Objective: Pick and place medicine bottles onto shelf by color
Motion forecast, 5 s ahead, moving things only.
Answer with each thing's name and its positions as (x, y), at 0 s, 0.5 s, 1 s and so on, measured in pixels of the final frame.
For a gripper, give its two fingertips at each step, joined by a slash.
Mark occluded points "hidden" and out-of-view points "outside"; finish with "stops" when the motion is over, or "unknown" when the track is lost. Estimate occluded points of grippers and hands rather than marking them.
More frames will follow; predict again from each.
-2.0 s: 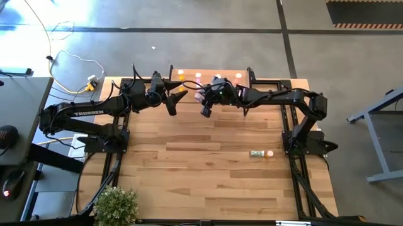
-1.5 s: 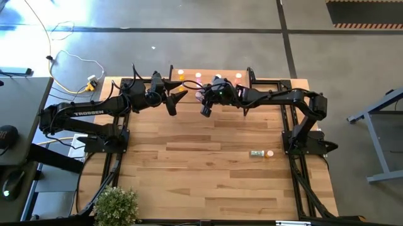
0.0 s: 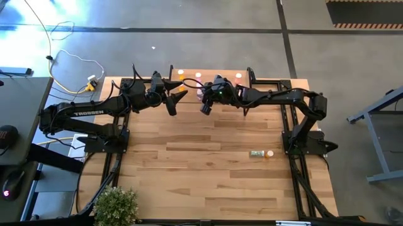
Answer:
robot's left gripper: (184, 83)/(188, 91) (184, 83)/(188, 91) (179, 83)/(183, 92) (179, 89)/(183, 98) (180, 93)/(183, 102) (180, 94)/(183, 103) (180, 94)/(183, 103) (180, 94)/(183, 103) (180, 94)/(183, 103) (179, 92)/(183, 100) (179, 92)/(183, 99)
robot's right gripper: (197, 95)/(200, 90) (196, 93)/(199, 88) (199, 96)/(203, 91) (214, 124)/(219, 120) (235, 145)/(241, 142) (253, 153)/(259, 152) (261, 162)/(267, 161) (264, 166)/(269, 166) (264, 175)/(269, 173) (260, 166)/(267, 164) (263, 169)/(271, 166)

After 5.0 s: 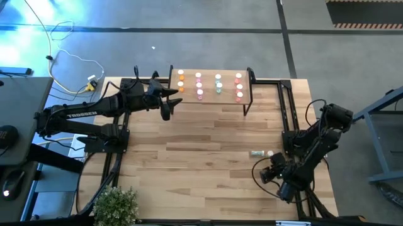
orange medicine bottle: (269, 154) (269, 154) (269, 154) hidden hidden hidden hidden (238, 153) (216, 148) (196, 143) hidden
robot's left gripper: (179, 92)/(183, 99) (179, 91)/(183, 99) (180, 89)/(184, 97) (180, 89)/(183, 97) (180, 89)/(183, 97) (180, 89)/(184, 97) (182, 103)/(184, 111) (184, 123)/(183, 132) (184, 129)/(182, 139) (182, 137)/(179, 147) (182, 127)/(181, 137)
robot's right gripper: (263, 169)/(271, 166) (267, 161)/(275, 157) (266, 157)/(274, 153) (266, 154)/(273, 151) (268, 153)/(271, 152) (265, 158)/(268, 157) (251, 161)/(254, 159) (231, 154)/(233, 151) (208, 140)/(210, 137) (192, 146)/(194, 143) (191, 152)/(192, 148)

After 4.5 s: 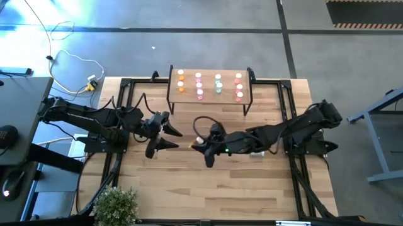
orange medicine bottle: (196, 143) hidden hidden hidden hidden hidden hidden hidden (201, 152) stops
robot's left gripper: (182, 137)/(179, 147) (182, 127)/(181, 137) (181, 126)/(181, 136) (181, 126)/(181, 136) (181, 126)/(181, 136) (181, 126)/(181, 136) (181, 126)/(181, 136) (181, 126)/(181, 136) (179, 128)/(179, 138) (188, 135)/(188, 146) (198, 141)/(198, 150)
robot's right gripper: (193, 146)/(194, 143) (191, 151)/(192, 148) (196, 156)/(198, 153) (199, 153)/(201, 150) (199, 151)/(201, 148) (200, 152)/(202, 149) (200, 154)/(203, 149) (200, 158)/(204, 153) (206, 166)/(210, 163) (213, 142)/(218, 139) (224, 121)/(228, 118)

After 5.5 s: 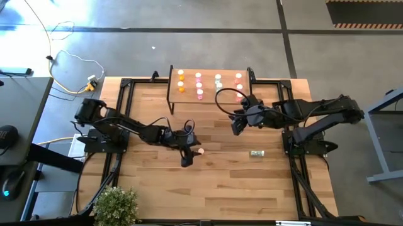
orange medicine bottle: (201, 152) (201, 152) (201, 152) (200, 149) (198, 143) (184, 113) (178, 96) stops
robot's left gripper: (201, 145)/(201, 154) (203, 147)/(203, 156) (203, 148)/(203, 155) (203, 150)/(204, 154) (201, 141)/(201, 146) (188, 111)/(189, 115) (180, 93)/(183, 97) stops
robot's right gripper: (229, 116)/(234, 112) (230, 116)/(235, 112) (231, 116)/(236, 113) (231, 117)/(236, 113) (232, 117)/(237, 113) (232, 117)/(236, 112) (232, 112)/(237, 108) (233, 106)/(238, 103) stops

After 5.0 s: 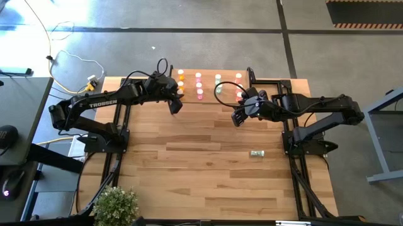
robot's left gripper: (181, 91)/(183, 95) (180, 91)/(184, 96) (179, 89)/(184, 96) (178, 83)/(183, 91) (176, 89)/(179, 97) (175, 112)/(175, 123) (175, 125)/(172, 136) (174, 127)/(172, 138) (175, 121)/(174, 132) (175, 118)/(174, 130) (175, 118)/(176, 128)
robot's right gripper: (233, 106)/(238, 102) (233, 106)/(238, 102) (233, 106)/(238, 102) (233, 107)/(238, 103) (234, 121)/(239, 119) (247, 138)/(253, 138) (248, 156)/(255, 156) (249, 152)/(256, 153) (260, 145)/(267, 144) (262, 150)/(267, 147) (261, 157)/(262, 151)

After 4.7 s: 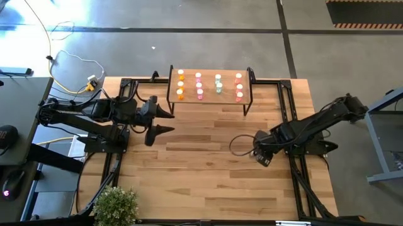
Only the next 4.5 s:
green medicine bottle: (257, 153) hidden hidden hidden hidden hidden hidden (228, 165) (210, 157) (207, 150)
robot's left gripper: (175, 118)/(175, 129) (177, 119)/(178, 128) (180, 122)/(182, 131) (180, 122)/(182, 131) (180, 122)/(182, 131) (180, 122)/(182, 131) (180, 121)/(181, 132) (181, 121)/(180, 133) (183, 133)/(179, 144) (198, 144)/(193, 154)
robot's right gripper: (263, 155)/(266, 150) (260, 157)/(261, 151) (256, 158)/(256, 152) (253, 157)/(253, 151) (254, 158)/(254, 152) (254, 157)/(254, 154) (248, 164)/(248, 161) (220, 166)/(222, 165) (206, 149)/(207, 152) (204, 141)/(204, 144)

